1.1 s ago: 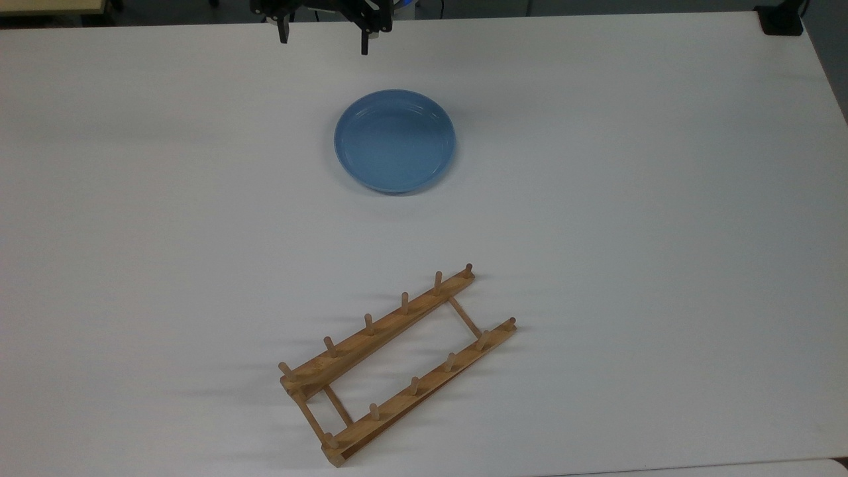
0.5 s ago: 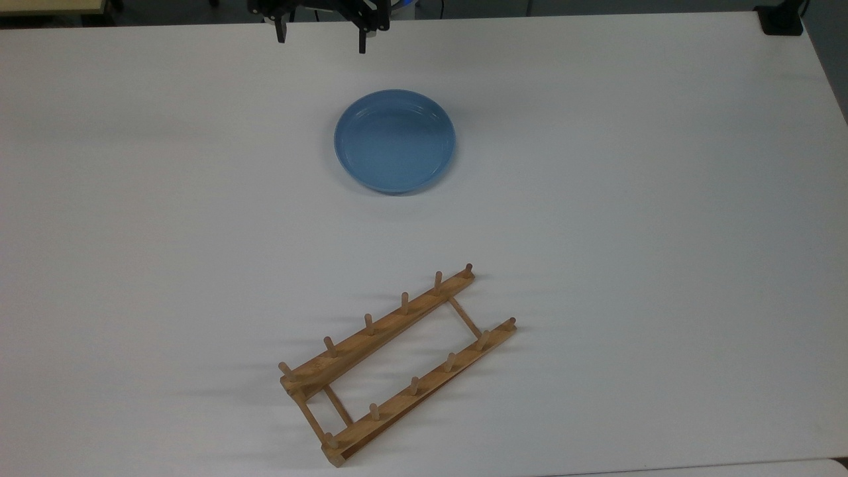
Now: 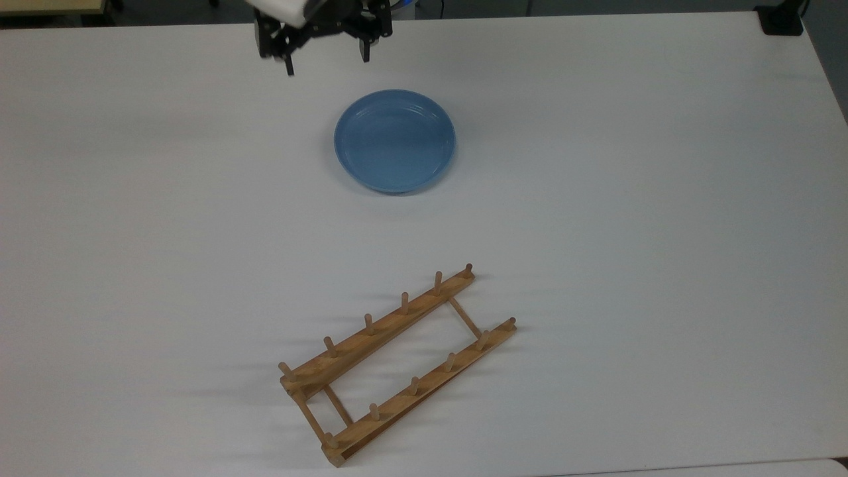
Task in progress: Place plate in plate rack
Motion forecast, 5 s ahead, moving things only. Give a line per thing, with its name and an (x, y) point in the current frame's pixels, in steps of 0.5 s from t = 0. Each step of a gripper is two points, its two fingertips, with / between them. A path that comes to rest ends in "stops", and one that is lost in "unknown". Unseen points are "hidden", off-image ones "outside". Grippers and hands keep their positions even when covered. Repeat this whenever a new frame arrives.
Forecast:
blue plate: (395, 142) (395, 142) (395, 142) (397, 143) (404, 150) (419, 166) (425, 204) (400, 266) (402, 319) (404, 332) (413, 336)
gripper: (294, 70)/(362, 57) (313, 140)/(359, 111) (339, 181)/(362, 162) (358, 178)/(365, 171) (355, 172)/(358, 170) (352, 165)/(355, 164) (346, 172)/(350, 172) (318, 211)/(322, 213) (334, 261)/(337, 263) (339, 277)/(343, 279) (341, 279)/(364, 289)

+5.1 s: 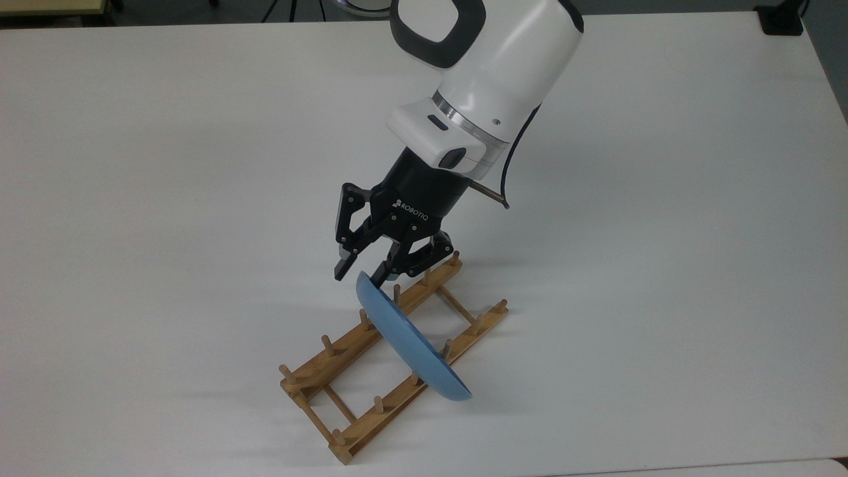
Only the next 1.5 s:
gripper: (339, 277)/(367, 290) (327, 253)/(397, 286) (335, 200)/(409, 230) (309, 128)/(383, 138)

